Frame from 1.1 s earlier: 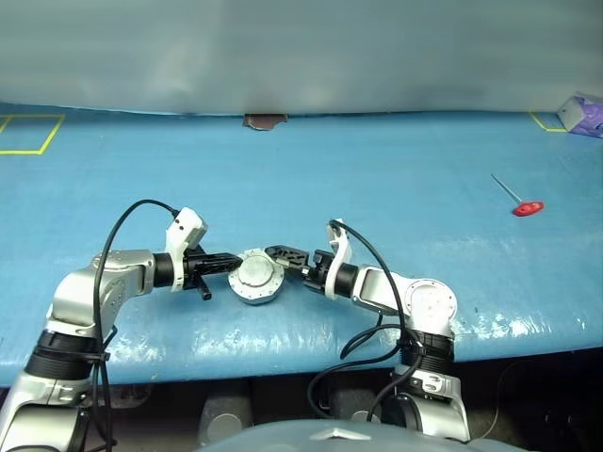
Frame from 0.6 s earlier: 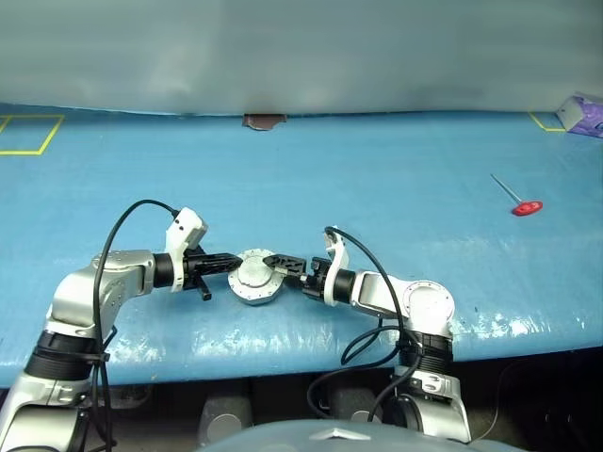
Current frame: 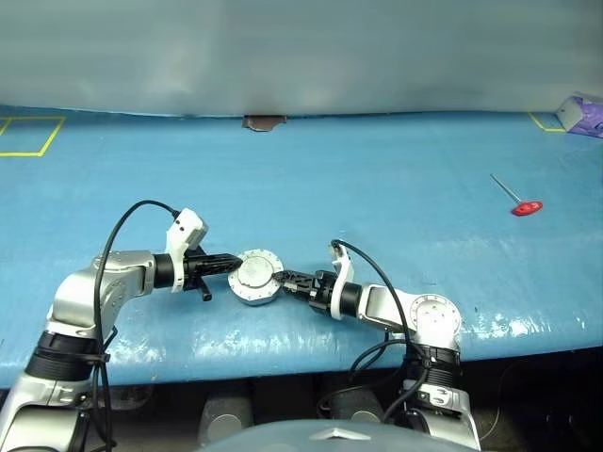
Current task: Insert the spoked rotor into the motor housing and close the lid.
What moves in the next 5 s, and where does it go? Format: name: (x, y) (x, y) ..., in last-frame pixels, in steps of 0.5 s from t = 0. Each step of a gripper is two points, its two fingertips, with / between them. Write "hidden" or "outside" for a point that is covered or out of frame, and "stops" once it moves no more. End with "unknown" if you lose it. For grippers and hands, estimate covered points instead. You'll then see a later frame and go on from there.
round silver motor housing: (256, 276) (255, 277) (255, 277) (254, 276) (253, 276) (253, 274) (258, 253) (242, 226) (218, 244) (213, 267) (209, 251)
left gripper: (242, 261)/(237, 267) (241, 261)/(236, 267) (240, 261)/(236, 268) (238, 262)/(234, 268) (237, 260)/(232, 267) (230, 251)/(223, 263) (214, 252)/(214, 267) (212, 245)/(222, 268) (212, 242)/(226, 266) (213, 246)/(223, 270) (210, 230)/(215, 253)
right gripper: (273, 275)/(280, 283) (265, 280)/(273, 287) (265, 276)/(272, 285) (267, 275)/(273, 285) (268, 275)/(274, 285) (269, 272)/(274, 283) (274, 251)/(276, 263) (259, 227)/(263, 239) (238, 243)/(246, 255) (233, 266)/(241, 277) (241, 253)/(242, 267)

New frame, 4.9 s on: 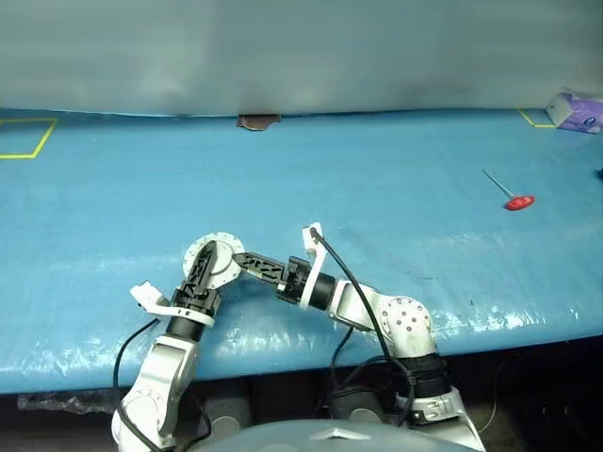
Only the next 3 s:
round silver motor housing: (213, 262) (191, 210) (199, 199) (193, 196) (187, 201) stops
left gripper: (215, 240)/(220, 264) (189, 190)/(195, 213) (196, 181)/(198, 202) (196, 169)/(195, 199) (196, 200)/(206, 226) (201, 234)/(226, 256) (206, 260)/(242, 278)
right gripper: (233, 256)/(241, 268) (275, 242)/(245, 261) (277, 246)/(247, 277) (282, 248)/(252, 276) (292, 251)/(262, 279) (306, 255)/(277, 283) (318, 260)/(289, 289)

